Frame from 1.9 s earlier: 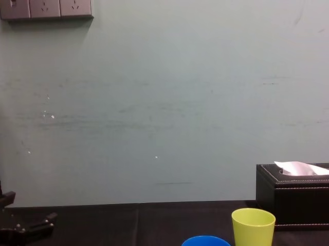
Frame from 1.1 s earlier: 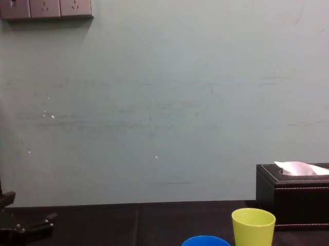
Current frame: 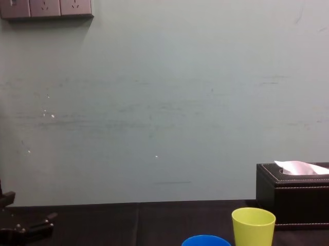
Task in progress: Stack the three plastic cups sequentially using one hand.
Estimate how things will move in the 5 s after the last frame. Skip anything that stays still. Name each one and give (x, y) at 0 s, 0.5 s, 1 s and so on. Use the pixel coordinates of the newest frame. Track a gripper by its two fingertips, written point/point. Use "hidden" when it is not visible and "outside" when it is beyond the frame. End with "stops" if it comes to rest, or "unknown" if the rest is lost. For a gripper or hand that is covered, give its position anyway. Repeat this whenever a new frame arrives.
purple plastic cup: hidden hidden hidden (308, 234) (286, 216) (250, 192) (230, 198) (210, 205) (207, 210) (204, 214) (202, 217)
right gripper: outside outside outside outside outside (232, 189)/(264, 168) (212, 197)/(243, 174) (191, 205)/(222, 181) (188, 212)/(218, 188) (185, 219)/(215, 194) (183, 225)/(212, 199)

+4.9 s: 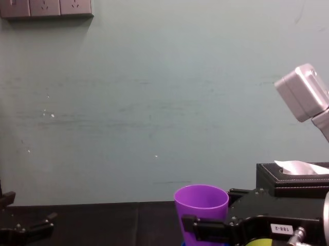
purple plastic cup: (203, 216) (201, 221) (202, 227) (205, 235) (206, 238) stops
right gripper: (184, 223)/(212, 197) (183, 232)/(212, 207) (181, 234)/(211, 206) (180, 234)/(213, 205) (198, 220)/(232, 191) (242, 211)/(276, 188) (266, 226)/(298, 205) (267, 242)/(297, 226) (262, 245)/(292, 232) (256, 245)/(286, 231) (250, 245)/(280, 229)

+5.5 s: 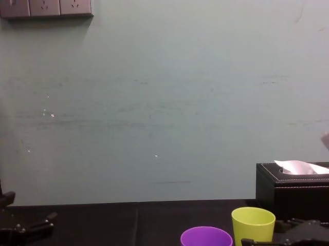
yellow-green plastic cup: (253, 229) (253, 229) (253, 229) (251, 229) (250, 229) (256, 224) (264, 211) (263, 194) (244, 186) (224, 187) (212, 196)
right gripper: (244, 245)/(272, 227) (239, 244)/(267, 224) (233, 242)/(262, 222) (234, 239)/(259, 222) (236, 238)/(258, 222) (242, 229)/(264, 214) (249, 211)/(272, 197) (247, 190)/(273, 176) (227, 183)/(255, 165) (206, 184)/(236, 164) (194, 194)/(225, 172)

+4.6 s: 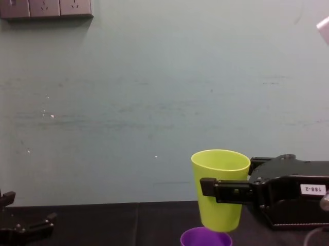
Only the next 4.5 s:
yellow-green plastic cup: (221, 189) (210, 197) (208, 204) (207, 208) (207, 212) (207, 218) (207, 225) (206, 233) stops
right gripper: (203, 187)/(233, 166) (192, 196)/(223, 173) (190, 202)/(220, 180) (189, 209)/(218, 186) (189, 216)/(218, 193) (190, 221)/(219, 197) (189, 223)/(220, 197) (188, 224)/(221, 196) (214, 206)/(248, 182) (260, 196)/(296, 175)

